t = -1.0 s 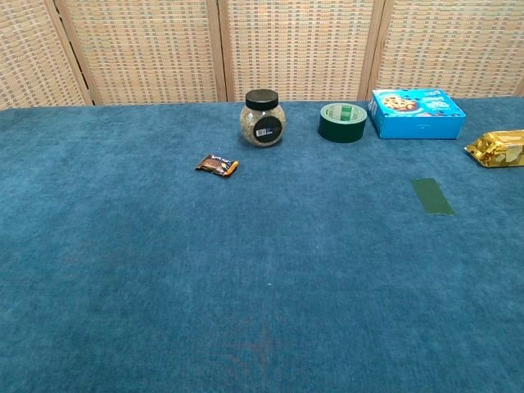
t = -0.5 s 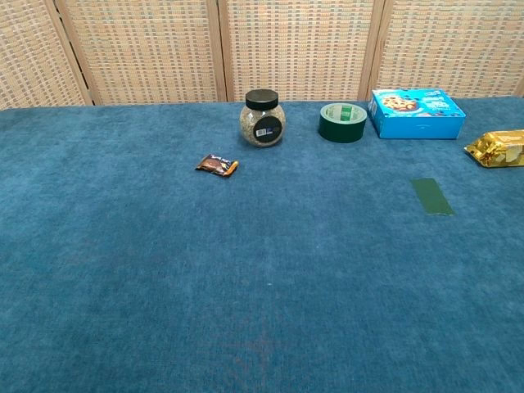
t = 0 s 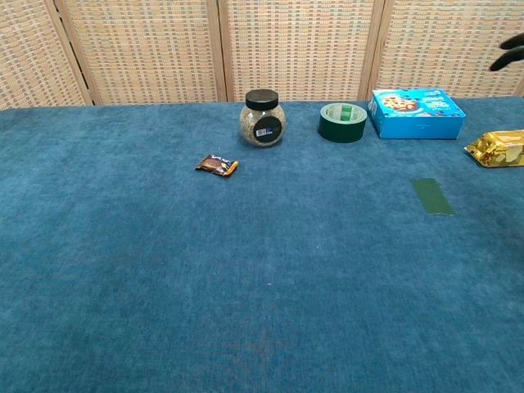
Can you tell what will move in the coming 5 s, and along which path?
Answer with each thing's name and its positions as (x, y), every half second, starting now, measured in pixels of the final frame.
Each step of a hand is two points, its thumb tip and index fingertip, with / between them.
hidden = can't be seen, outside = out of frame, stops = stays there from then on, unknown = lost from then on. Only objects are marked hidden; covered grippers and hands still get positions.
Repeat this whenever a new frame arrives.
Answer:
five-fingered robot hand: (522, 100)/(492, 68) (471, 130)/(445, 109) (448, 155)/(432, 151) (430, 165)/(416, 164) (431, 169)/(417, 168) (430, 176)/(417, 175) (430, 175)/(420, 177) (429, 169)/(416, 166) (433, 175)/(414, 153) (428, 178)/(419, 165) (423, 182)/(418, 173)

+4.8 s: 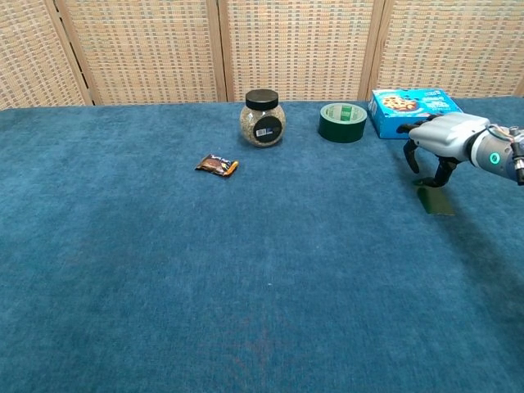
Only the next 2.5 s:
dark green tape strip: (434, 196) (434, 196) (434, 196) (434, 191) (453, 205) (450, 147)
five-fingered robot hand: (423, 182)/(417, 171) (423, 184)/(421, 177) (424, 184)/(424, 181) (423, 178)/(423, 176) (455, 197)/(452, 193) (522, 143)/(481, 120)

